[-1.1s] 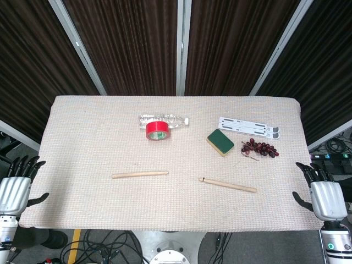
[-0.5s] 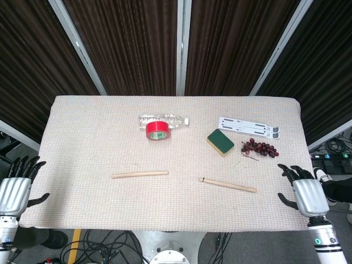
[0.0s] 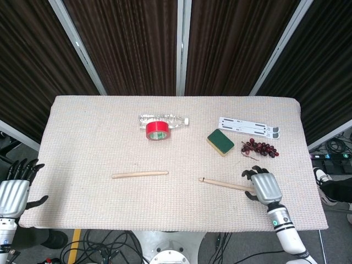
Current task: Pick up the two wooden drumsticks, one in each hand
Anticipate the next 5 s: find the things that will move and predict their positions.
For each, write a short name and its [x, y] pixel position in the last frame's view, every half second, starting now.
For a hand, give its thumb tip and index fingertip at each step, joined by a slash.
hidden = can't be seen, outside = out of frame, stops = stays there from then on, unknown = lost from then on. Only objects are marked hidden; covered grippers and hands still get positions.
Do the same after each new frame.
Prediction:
wooden drumstick with black mark: [228, 185] [228, 185] [228, 184] [227, 184] [228, 178] [232, 168] [237, 157] [238, 157] stops
left robot hand: [48, 196]/[45, 164] [48, 198]/[45, 166] [48, 199]/[44, 167] [48, 198]/[45, 167] [59, 190]/[59, 160] [86, 184]/[88, 160] [119, 183]/[122, 168] [124, 178]/[127, 169] stops
right robot hand: [245, 191]/[242, 176] [242, 191]/[240, 181] [242, 191]/[241, 184] [242, 190]/[240, 184] [244, 185]/[242, 179] [249, 175]/[248, 168] [256, 163]/[254, 157] [256, 163]/[255, 157] stops

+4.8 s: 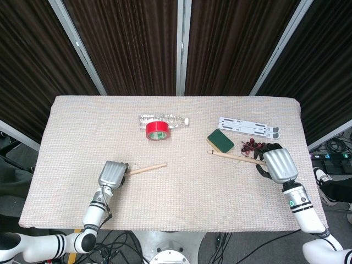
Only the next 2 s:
wooden drumstick with black mark: [239, 158] [241, 158] [230, 169] [198, 171] [179, 173]
plain wooden drumstick: [140, 170] [141, 169] [146, 160] [162, 163] [172, 165]
left robot hand: [124, 178]/[127, 172] [127, 177]/[128, 170] [134, 172]/[130, 168] [147, 174]/[138, 171] [156, 175]/[144, 173]
right robot hand: [257, 165]/[255, 159] [258, 166]/[257, 159] [244, 177]/[243, 172] [214, 179]/[213, 174] [196, 180]/[194, 175]

